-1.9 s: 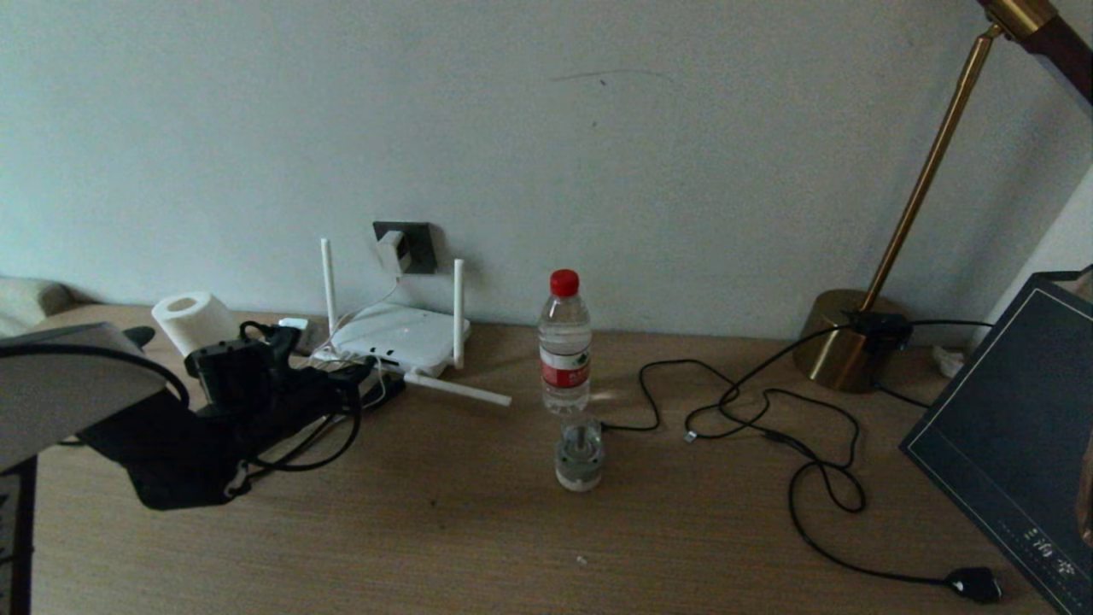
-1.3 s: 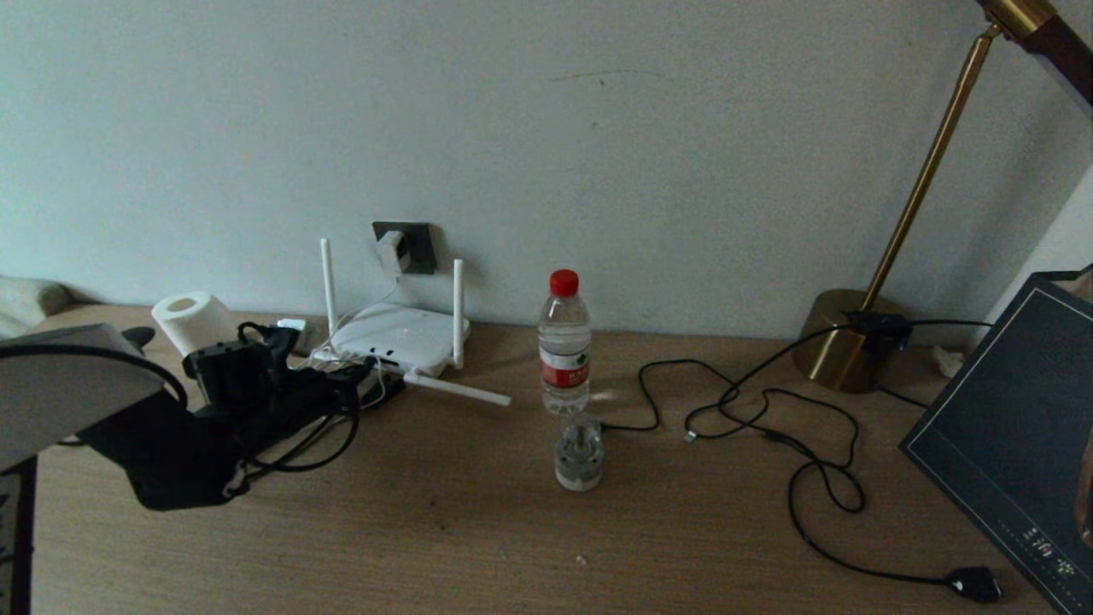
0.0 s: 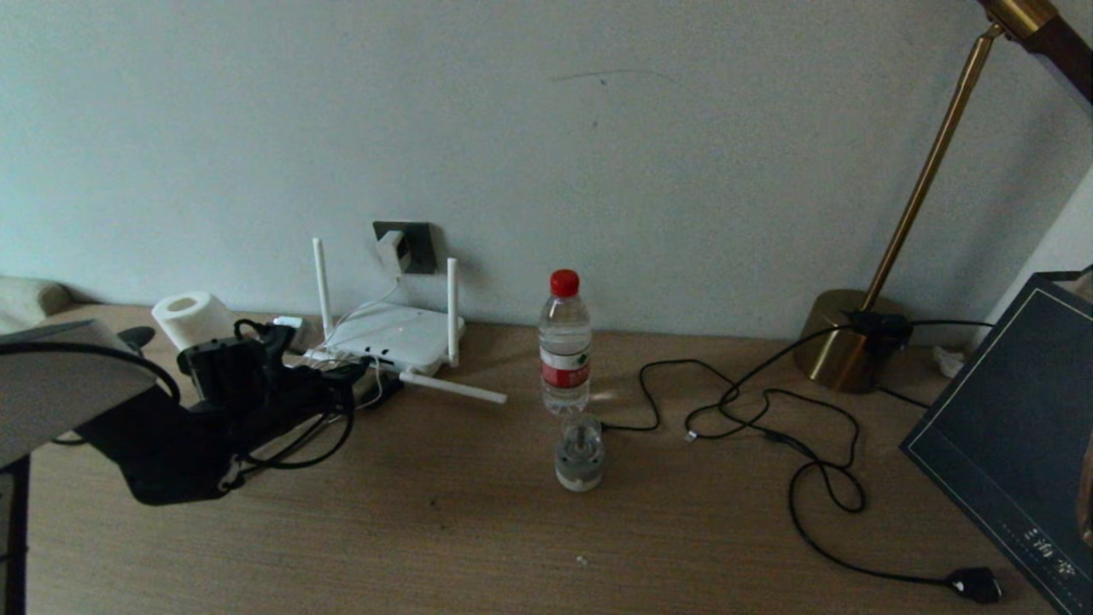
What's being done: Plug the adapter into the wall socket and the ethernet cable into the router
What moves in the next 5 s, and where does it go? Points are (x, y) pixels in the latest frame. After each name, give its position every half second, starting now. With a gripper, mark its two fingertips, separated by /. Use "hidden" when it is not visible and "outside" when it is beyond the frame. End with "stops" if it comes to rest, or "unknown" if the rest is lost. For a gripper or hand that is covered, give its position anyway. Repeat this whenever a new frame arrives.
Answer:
left gripper: (360, 360)/(367, 366) (365, 360)/(372, 366) (367, 360)/(374, 365) (370, 359)/(376, 364) (372, 358)/(379, 363) (374, 357)/(381, 362) (374, 357)/(381, 362) (374, 357)/(381, 362) (374, 357)/(381, 362) (374, 357)/(381, 362) (364, 357)/(391, 364)

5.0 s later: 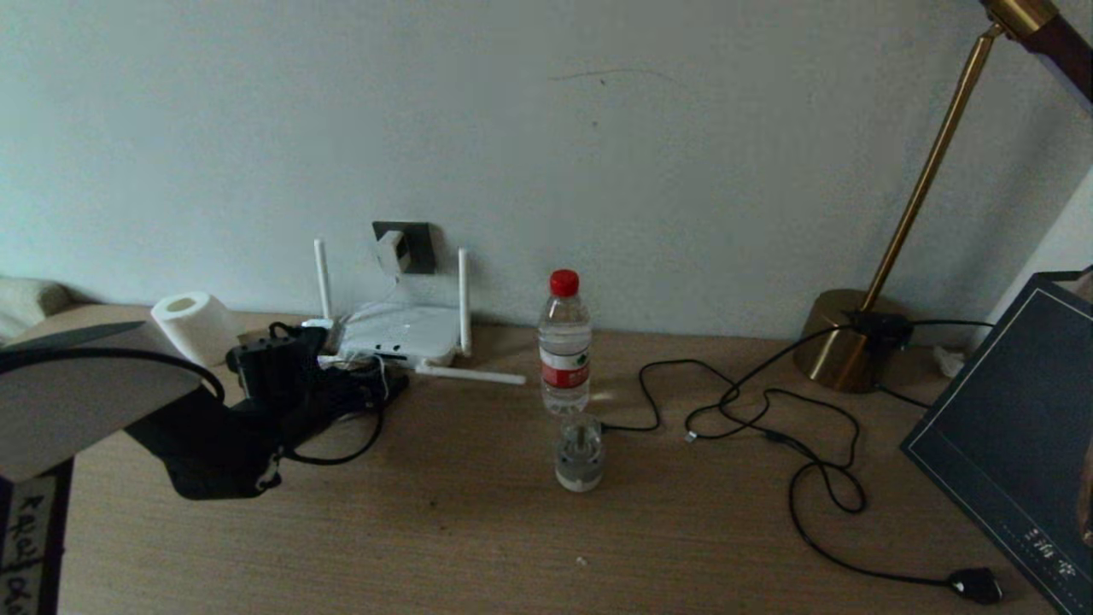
left gripper: (364, 357)/(391, 364) (353, 359)/(403, 366) (350, 362)/(405, 369) (346, 381)/(394, 387) (342, 400)/(383, 405) (355, 405)/(362, 409) (355, 406)/(363, 409) (352, 403)/(369, 407) (342, 399)/(381, 402) (333, 396)/(386, 399) (330, 393)/(389, 398)

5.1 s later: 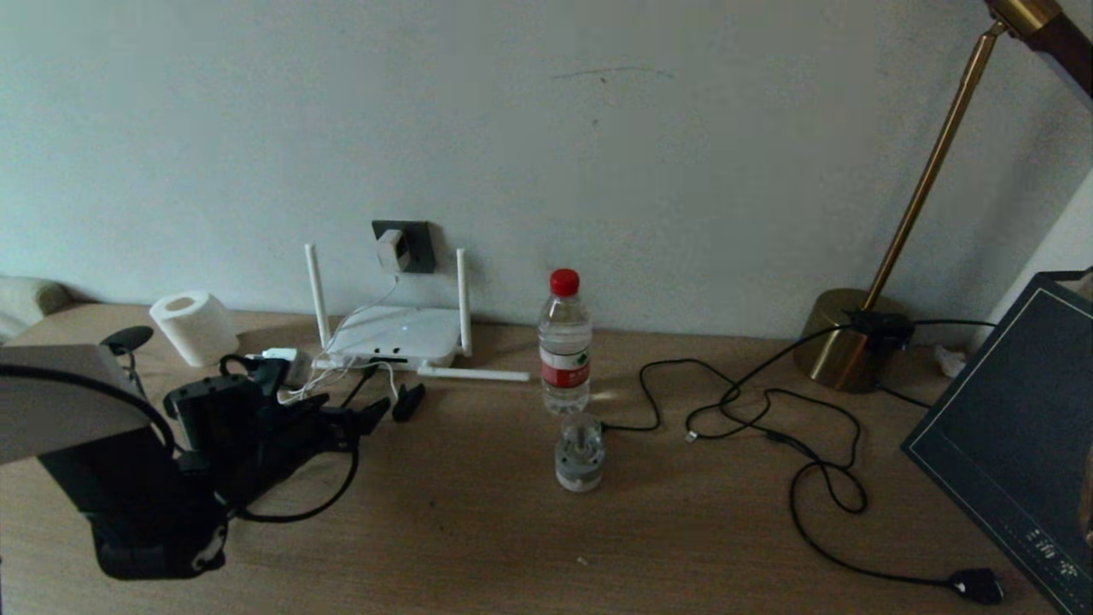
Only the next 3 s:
left gripper: (330, 393)/(389, 398) (319, 389)/(383, 394) (295, 391)/(359, 397) (215, 389)/(254, 396) (137, 386)/(149, 393) outside outside

